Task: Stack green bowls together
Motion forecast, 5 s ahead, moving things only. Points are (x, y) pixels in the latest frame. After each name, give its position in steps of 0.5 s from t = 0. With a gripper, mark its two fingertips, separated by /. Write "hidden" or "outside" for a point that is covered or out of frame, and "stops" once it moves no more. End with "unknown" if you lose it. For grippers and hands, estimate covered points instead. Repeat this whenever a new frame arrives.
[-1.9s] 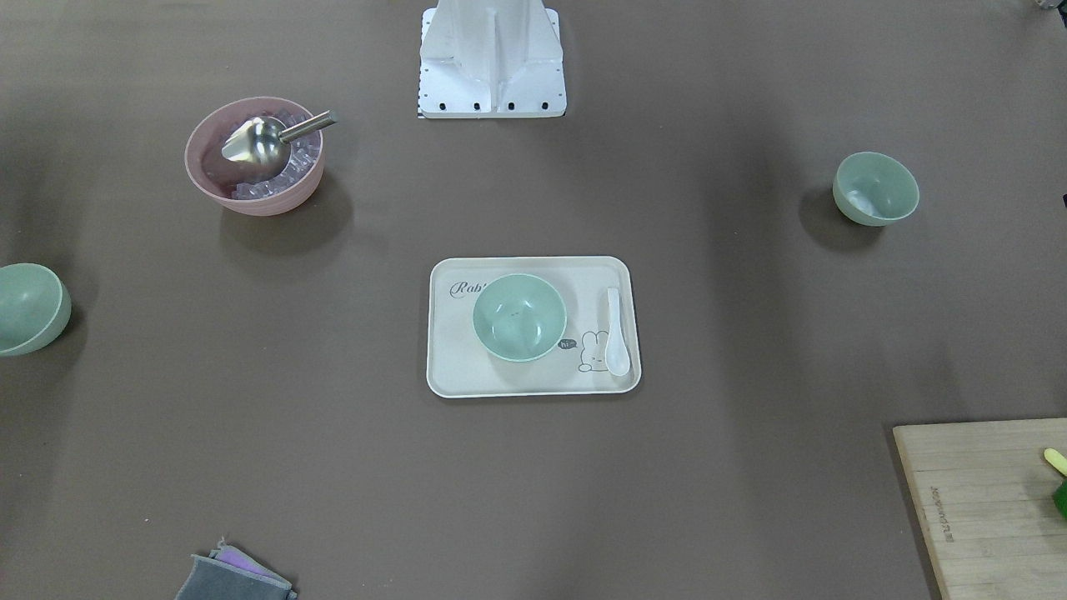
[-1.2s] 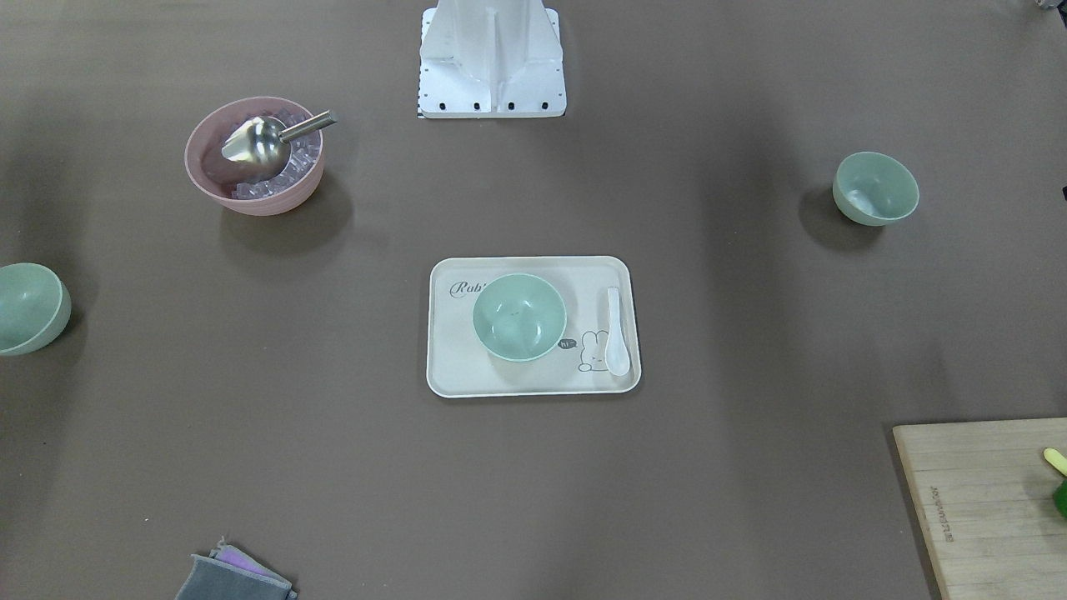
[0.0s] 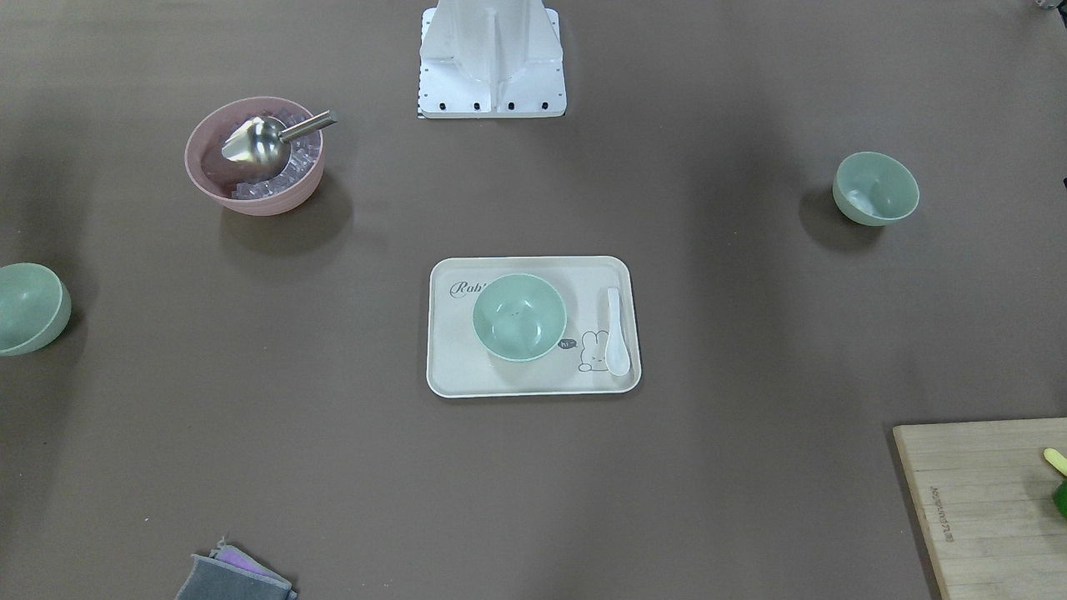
green bowl: (23, 310) (23, 310) (23, 310) (29, 312) (49, 319) (105, 318) (224, 302) (343, 287) (446, 262) (484, 261) (507, 267)
robot's left gripper: outside outside outside outside outside/(1059, 193) (1065, 196)/(1012, 188) (1017, 196)/(965, 185) (971, 201)/(927, 188) (945, 205)/(909, 192) (918, 201)/(902, 194) (903, 198)/(901, 197)
robot's right gripper: outside outside outside (13, 328)/outside (15, 334)/(10, 335) (81, 330)/(78, 331) (221, 312)/(218, 312) (350, 287)/(347, 287) (418, 268)/(415, 268) (447, 261)/(444, 262) (467, 273)/(464, 274)

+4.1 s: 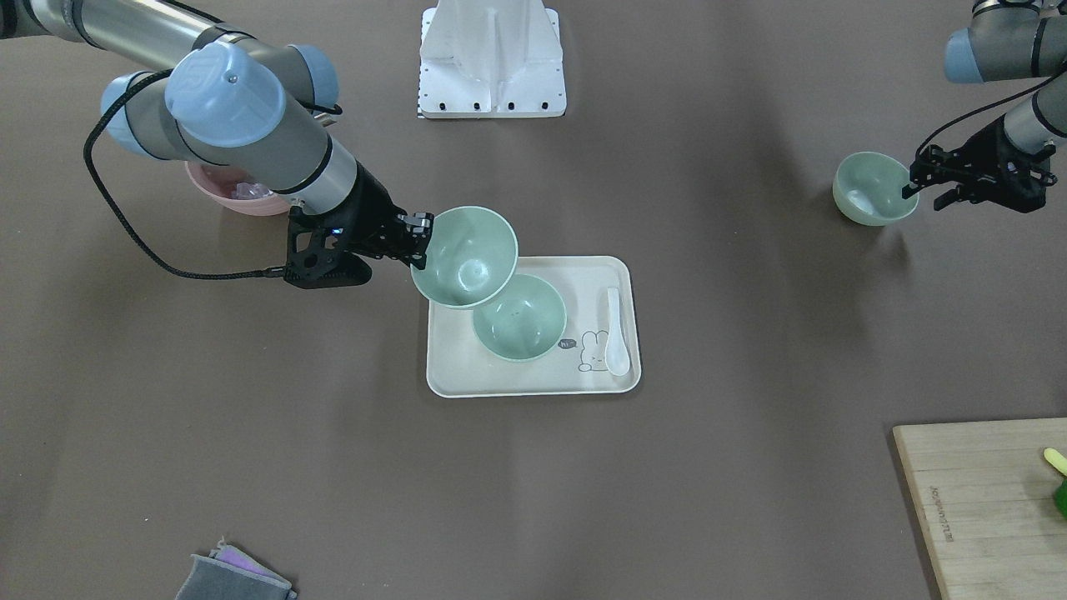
green bowl: (464, 257) (489, 262) (509, 269) (519, 279) (524, 289) (522, 299) (520, 308) (518, 313) (518, 313) (519, 310) (521, 305)
green bowl: (875, 188) (869, 186) (863, 188) (856, 196) (805, 210) (703, 232) (601, 253) (533, 269) (506, 278) (501, 286) (515, 293)
robot's left gripper: (941, 205)/(907, 192) (912, 199)/(905, 196) (900, 199)/(899, 198) (891, 207)/(890, 206) (880, 216)/(878, 216) (811, 248)/(809, 248) (657, 266)/(655, 266) (569, 268)/(567, 268) (549, 271)/(547, 271) (557, 295)/(553, 295) (596, 304)/(574, 303)
robot's right gripper: (425, 265)/(423, 266) (451, 263)/(448, 263) (469, 276)/(466, 276) (484, 285)/(482, 285) (486, 291)/(482, 291) (481, 291)/(434, 287) (318, 308)/(263, 307) (166, 320)/(112, 326) (66, 322)/(11, 333) (46, 321)/outside (46, 321)/outside

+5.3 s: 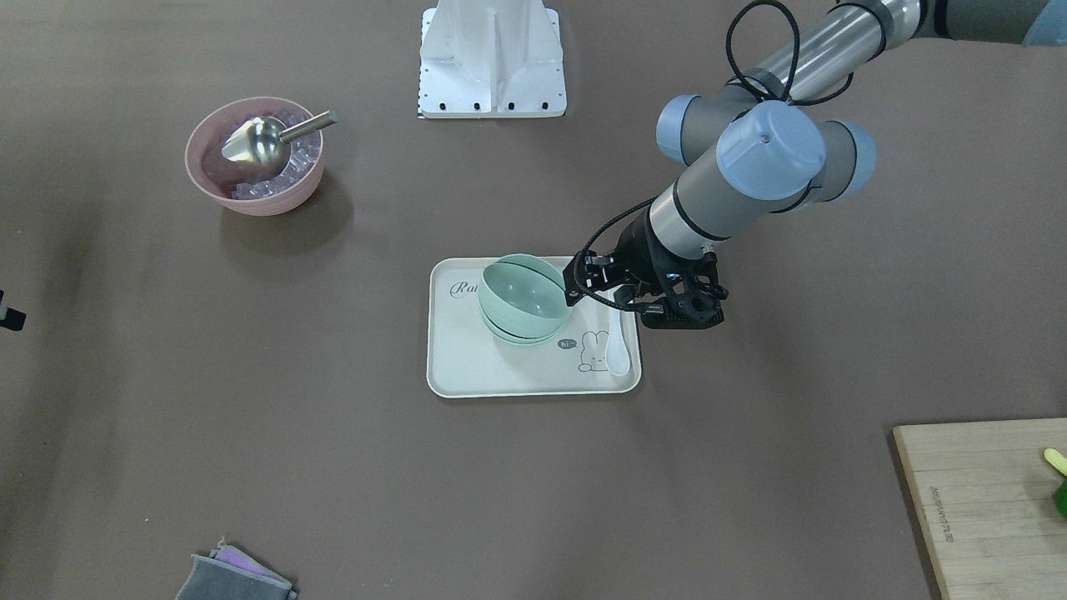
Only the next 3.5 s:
robot's left gripper: (615, 301)/(571, 299) (716, 314)/(672, 308) (902, 304)/(855, 289) (1037, 246)/(981, 227) outside/(1029, 206) outside/(1050, 220) outside/(1055, 222) outside/(1054, 228)
robot's right gripper: (44, 322)/outside outside outside outside outside outside outside outside

